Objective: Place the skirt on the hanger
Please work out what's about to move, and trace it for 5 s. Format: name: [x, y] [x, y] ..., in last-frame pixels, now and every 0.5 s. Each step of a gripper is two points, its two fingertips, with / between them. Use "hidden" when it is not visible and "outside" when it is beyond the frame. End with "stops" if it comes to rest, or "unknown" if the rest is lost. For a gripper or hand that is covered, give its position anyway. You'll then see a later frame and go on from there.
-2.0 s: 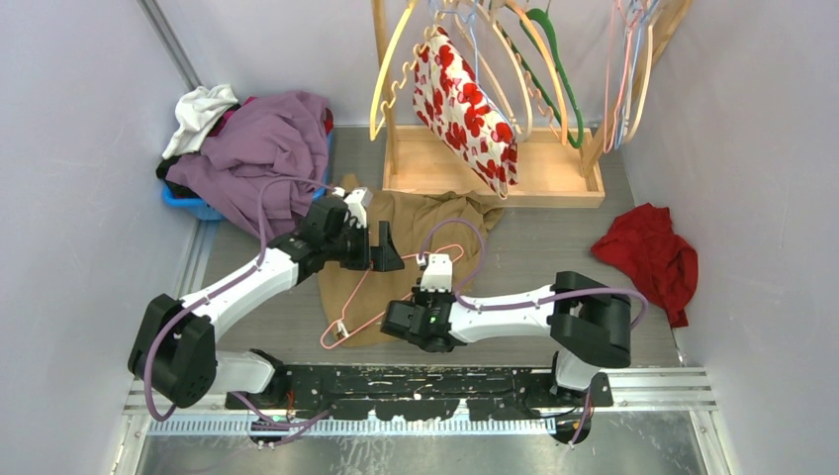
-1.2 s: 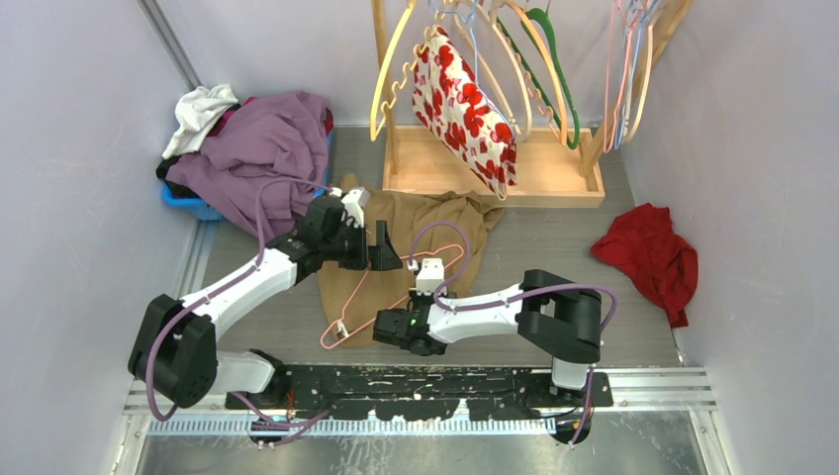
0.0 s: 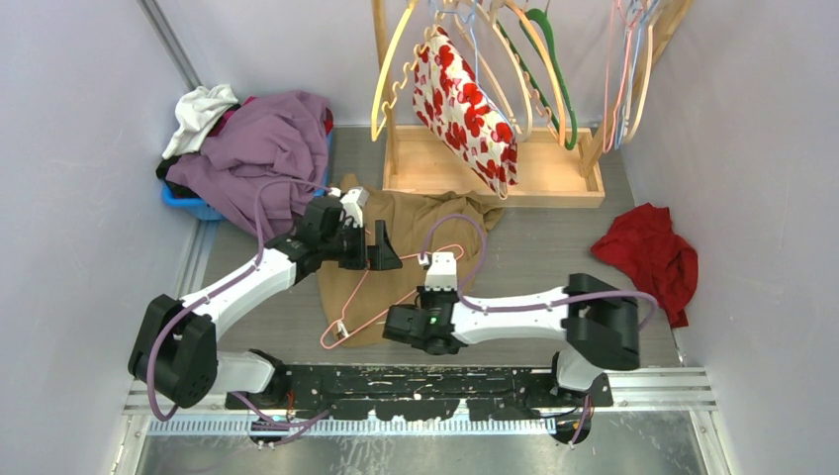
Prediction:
pink wire hanger: [389, 289] [389, 289] [390, 289] [394, 289] [393, 288] [389, 292] [386, 298] [388, 308] [382, 319] [378, 319] [378, 328]
robot's left gripper: [372, 262]/[400, 262] [379, 263]/[406, 264] [399, 272]/[425, 278] [414, 262]/[441, 270] [419, 267]/[431, 273] [426, 279]/[430, 282] [426, 279]/[427, 280] [427, 303]/[428, 304] [420, 317]/[421, 318] [414, 311]/[415, 312] [417, 326]/[417, 327]
robot's right gripper: [445, 292]/[446, 292] [467, 289]/[467, 289] [475, 293]/[475, 293] [486, 301]/[487, 301] [490, 298]/[490, 298] [490, 298]/[490, 298] [484, 294]/[484, 294] [474, 284]/[474, 284] stops

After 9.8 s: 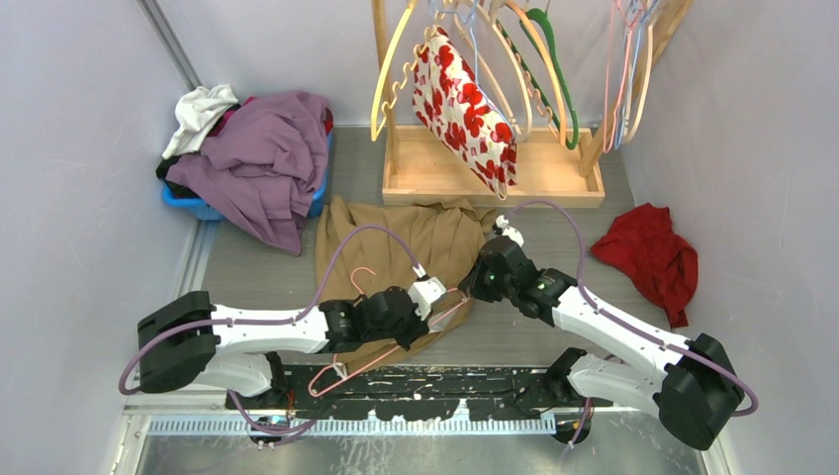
robot's left gripper: [428, 327]/[428, 328] [428, 326]/[429, 327] [430, 329]/[430, 330] [431, 330]/[431, 331] [431, 330]/[432, 331] [431, 329]/[432, 330] [431, 327]/[431, 328] [430, 325]/[431, 326] [441, 301]/[449, 311] [425, 283]/[441, 302] [382, 266]/[416, 291]
robot's right gripper: [461, 286]/[461, 286] [460, 286]/[460, 286] [457, 287]/[458, 287] [456, 292]/[456, 292] [449, 299]/[449, 299] [433, 307]/[434, 307] [428, 303]/[439, 304] [437, 282]/[455, 282] [428, 276]/[442, 275] [431, 273]/[446, 272] [417, 272]/[433, 269]

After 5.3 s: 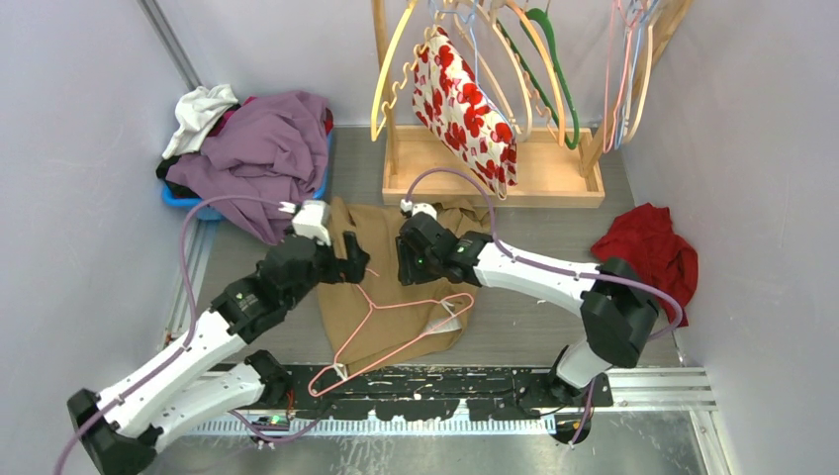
brown pleated skirt: [399, 281] [399, 281] [399, 281] [399, 281] [401, 283] [403, 283] [404, 282] [406, 275] [415, 282] [434, 318] [442, 335]
pink wire hanger: [388, 333] [388, 333] [388, 333] [388, 333] [390, 336] [402, 324] [414, 307] [423, 286] [434, 267] stops
robot's left gripper: [330, 250]/[368, 254] [316, 266]/[350, 259] [312, 274]/[346, 266] [311, 273]/[345, 264] [311, 277]/[345, 269] [315, 273]/[348, 265] [315, 271]/[348, 263] [330, 253]/[359, 249] [354, 207]/[374, 210] [407, 161]/[416, 177] [429, 180]/[441, 199]
robot's right gripper: [400, 277]/[414, 274] [363, 294]/[373, 289] [370, 295]/[380, 290] [366, 303]/[376, 297] [375, 303]/[376, 303] [381, 297]/[382, 296] [405, 273]/[406, 273] [418, 262]/[419, 261] [452, 229]/[453, 229] [463, 219]/[464, 218] [436, 218]/[437, 217]

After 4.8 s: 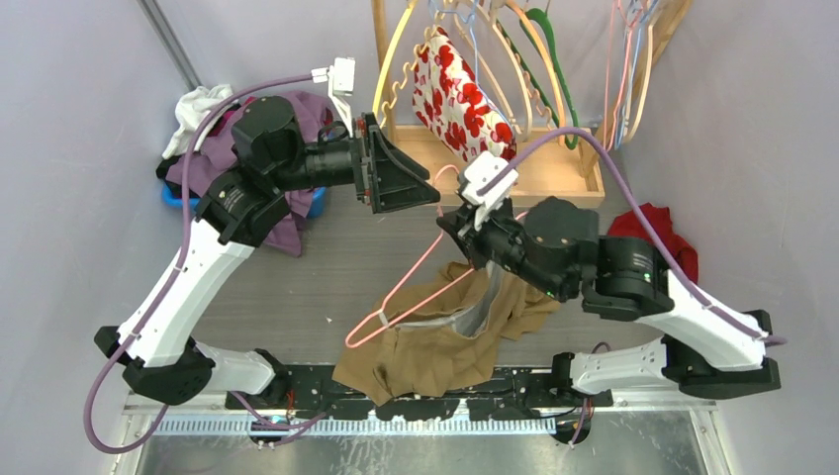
pink wire hanger: [437, 262] [433, 262] [429, 262] [429, 259] [435, 253] [441, 239] [438, 239] [432, 243] [429, 242] [419, 241] [408, 242]
robot's left gripper: [430, 176]/[440, 194] [419, 184]/[438, 201] [440, 200]/[442, 202] [443, 196]/[443, 196] [444, 179]/[445, 179] [449, 161]/[450, 161] [441, 167]/[443, 168] [434, 171]/[435, 172] [433, 173]/[434, 173] [420, 171]/[422, 171] [416, 173]/[417, 173]
robot's right gripper: [439, 217]/[440, 216] [429, 220]/[430, 219] [422, 218]/[423, 217] [428, 217]/[429, 216] [449, 198]/[465, 191] [448, 200]/[469, 194] [434, 220]/[462, 216] [440, 203]/[466, 204] [434, 200]/[461, 201] [423, 192]/[449, 194] [411, 219]/[436, 218]

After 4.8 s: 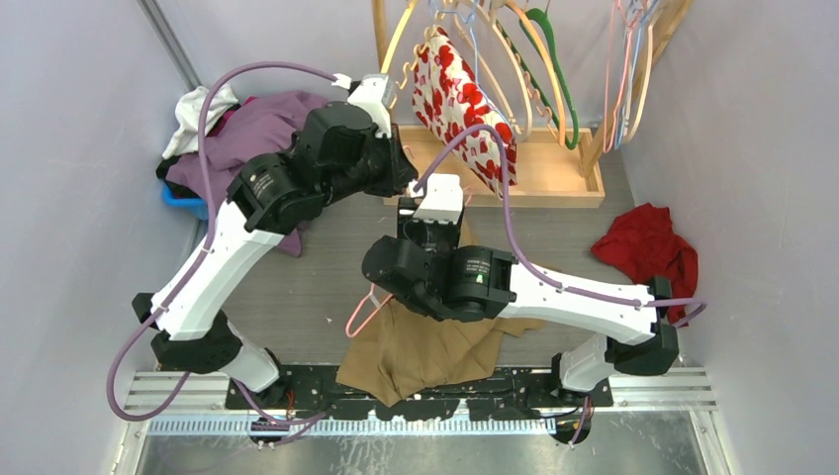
brown pleated skirt: [433, 324] [438, 320] [439, 322] [438, 323] [435, 322] [430, 321] [444, 315] [515, 322] [550, 318] [562, 300] [573, 279]
pink wire hanger: [409, 243] [406, 241] [414, 247] [412, 248] [410, 246] [436, 249] [492, 248] [583, 245] [628, 235] [640, 215] [648, 193]
robot's left gripper: [416, 172]/[418, 173] [410, 170]/[411, 170] [415, 177]/[416, 177] [412, 176]/[413, 176] [411, 173]/[412, 173] [428, 170]/[434, 171] [399, 133]/[413, 135] [377, 140]/[388, 139] [385, 141]/[393, 140] stops
robot's right gripper: [415, 204]/[440, 206] [403, 220]/[427, 219] [391, 223]/[418, 223] [390, 203]/[416, 204] [410, 201]/[413, 201] [427, 203]/[429, 203] [482, 202]/[484, 201] [585, 184]/[586, 184] [635, 182]/[636, 182] [640, 164]/[642, 164] [634, 139]/[636, 140]

